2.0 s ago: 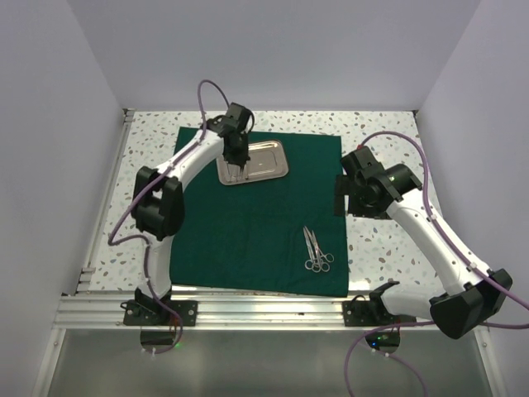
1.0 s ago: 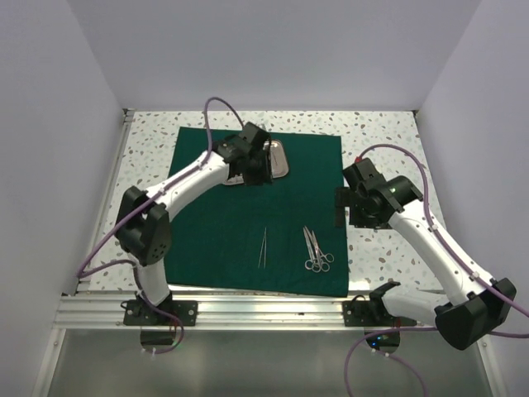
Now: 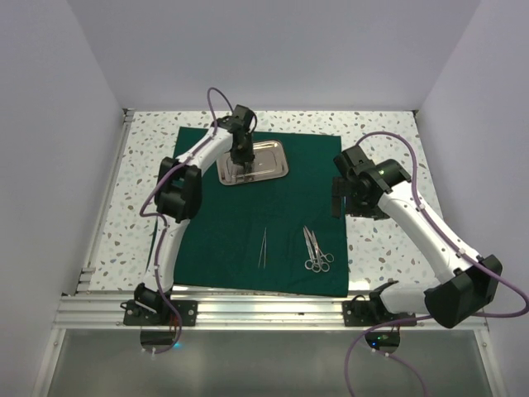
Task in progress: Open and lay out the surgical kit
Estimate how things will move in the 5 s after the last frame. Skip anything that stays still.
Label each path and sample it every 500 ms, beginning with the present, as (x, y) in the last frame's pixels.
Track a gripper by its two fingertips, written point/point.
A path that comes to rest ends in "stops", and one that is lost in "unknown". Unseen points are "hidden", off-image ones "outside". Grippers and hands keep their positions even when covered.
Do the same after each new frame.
thin steel tweezers: (244, 168) (244, 168) (242, 168) (241, 168) (241, 168) (241, 168) (249, 178) (263, 229) (265, 241) stops
robot's left gripper: (245, 165)/(251, 164) (248, 165)/(248, 165) (235, 155)/(259, 153) (234, 161)/(252, 159) (236, 169)/(248, 168) (242, 168)/(242, 168) (250, 178)/(250, 178) (261, 244)/(263, 244) (270, 206)/(284, 207) (253, 158)/(276, 162) (252, 165)/(273, 171)

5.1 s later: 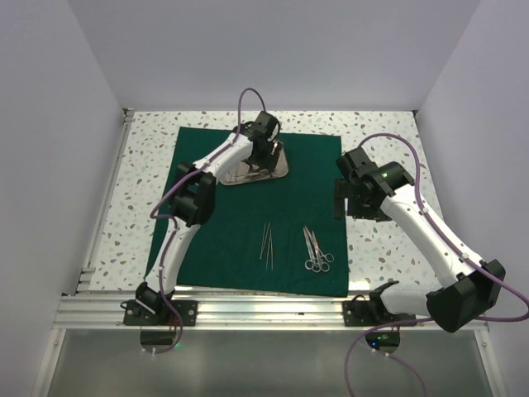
broad pointed steel tweezers: (260, 168) (259, 172) (257, 173) (251, 190) (259, 238) (254, 241) stops
robot's left gripper: (252, 164)/(271, 170) (261, 166)/(261, 166) (260, 167)/(260, 167) (252, 203)/(252, 203) (259, 241)/(265, 241) (236, 184)/(262, 183) (235, 170)/(247, 170) (233, 174)/(243, 174) (234, 178)/(240, 178) (235, 177)/(235, 177) (235, 176)/(235, 176)
robot's right gripper: (344, 218)/(376, 220) (344, 218)/(376, 220) (343, 219)/(375, 221) (342, 225)/(374, 227) (342, 231)/(374, 231) (343, 230)/(375, 231) (342, 222)/(374, 224) (343, 223)/(375, 225) (343, 223)/(376, 226) (344, 224)/(376, 227) (340, 221)/(373, 224)

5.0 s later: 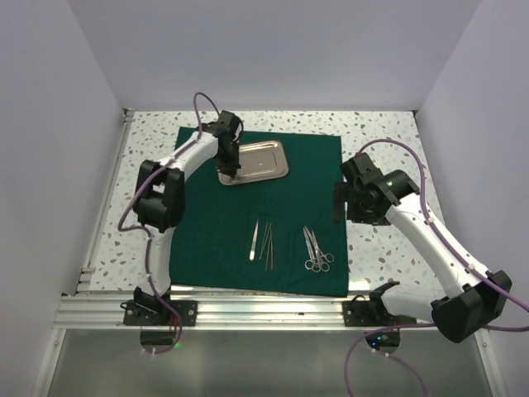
steel scalpel handle: (235, 164) (218, 193) (219, 235) stops
robot's left gripper: (234, 175)/(234, 175) (217, 215)/(217, 215) (211, 242)/(220, 242) (232, 191)/(238, 191) (236, 175)/(240, 175) (231, 177)/(235, 177) (229, 178)/(233, 178) (232, 177)/(232, 177) (231, 169)/(231, 169) (210, 201)/(222, 201) (227, 168)/(239, 169)
robot's right gripper: (340, 221)/(372, 223) (333, 219)/(365, 220) (336, 224)/(367, 225) (341, 226)/(373, 228) (350, 231)/(383, 234) (350, 230)/(383, 233) (350, 229)/(383, 232) (349, 228)/(382, 232) (346, 225)/(379, 229) (341, 225)/(373, 227) (344, 228)/(376, 230)

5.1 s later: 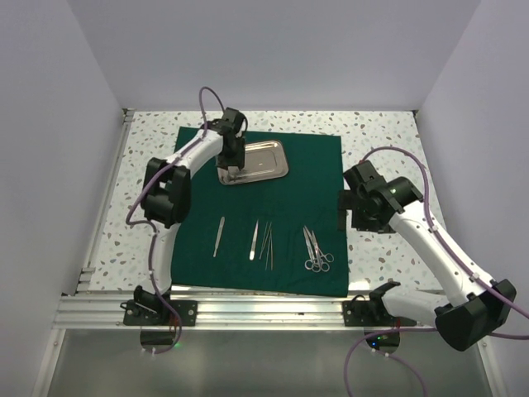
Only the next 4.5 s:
steel scalpel handle: (229, 168) (229, 168) hidden hidden hidden hidden hidden (221, 246) stops
robot's left gripper: (228, 168)/(240, 168) (226, 170)/(237, 170) (228, 180)/(232, 180) (230, 180)/(230, 180) (228, 182)/(228, 182) (220, 185)/(220, 185) (221, 240)/(221, 240) (207, 243)/(225, 243) (212, 168)/(238, 167) (198, 150)/(231, 150)
robot's right gripper: (345, 229)/(378, 231) (346, 230)/(379, 231) (344, 228)/(376, 228) (345, 227)/(378, 227) (345, 226)/(378, 226) (345, 228)/(378, 229) (342, 231)/(374, 231) (338, 232)/(369, 232) (335, 187)/(367, 190) (352, 189)/(384, 192)

